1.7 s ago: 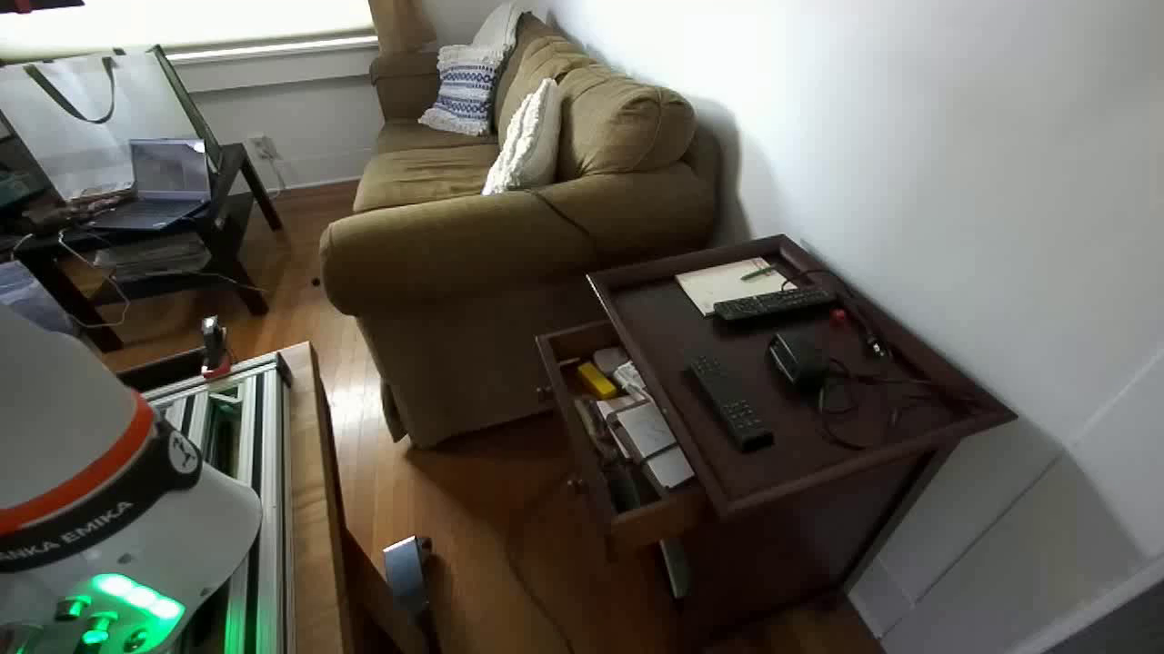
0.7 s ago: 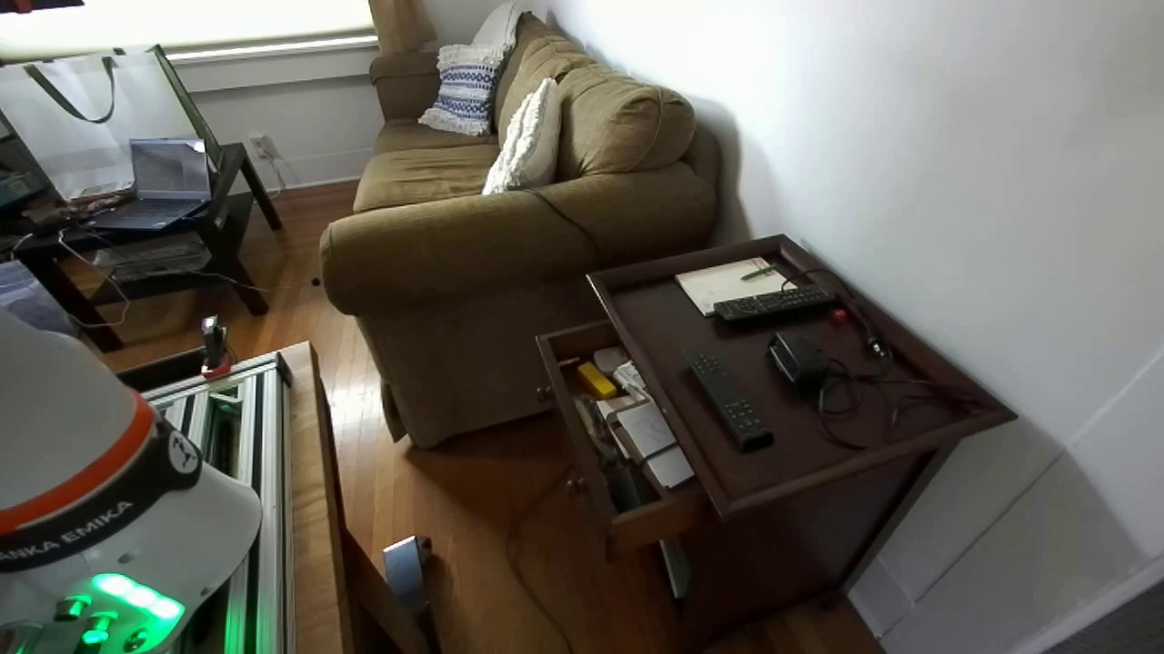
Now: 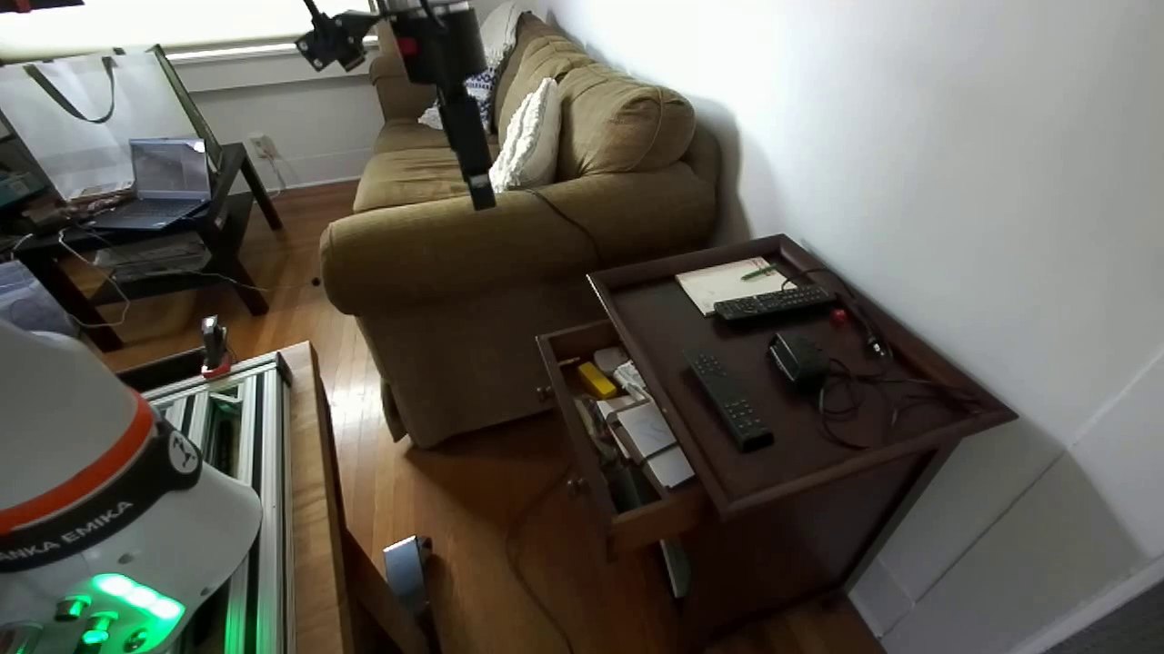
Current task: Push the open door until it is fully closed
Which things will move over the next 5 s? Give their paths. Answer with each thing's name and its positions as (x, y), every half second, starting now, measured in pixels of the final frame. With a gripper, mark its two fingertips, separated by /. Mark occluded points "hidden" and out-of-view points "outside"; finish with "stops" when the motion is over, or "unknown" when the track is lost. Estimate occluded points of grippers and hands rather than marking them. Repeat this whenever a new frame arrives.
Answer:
gripper: (488, 208)/(475, 183) (492, 298)/(486, 262) (549, 390)/(537, 333) (550, 415)/(533, 356) (559, 414)/(541, 355) (547, 451)/(536, 397) (527, 498)/(523, 441) (537, 499)/(531, 444) (555, 508)/(549, 453) (569, 508)/(561, 454) (573, 496)/(562, 445)

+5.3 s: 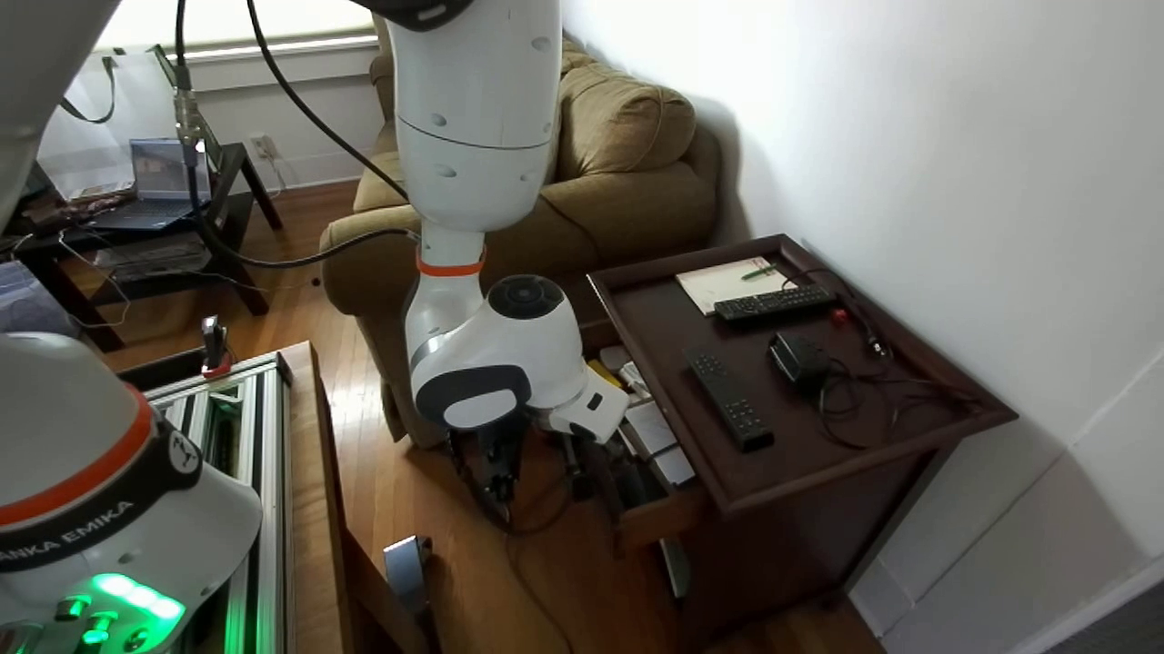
dark wooden drawer: (631, 429) (648, 425) (652, 425) (656, 424) stops
gripper: (583, 489)/(569, 438) (614, 476)/(596, 427) (620, 476)/(600, 429) (649, 467)/(628, 420) (660, 464)/(638, 418) (662, 463)/(640, 417) (674, 458)/(650, 412) (673, 457)/(646, 413) (655, 444)/(626, 403) (614, 426)/(588, 386) (611, 374)/(591, 328)

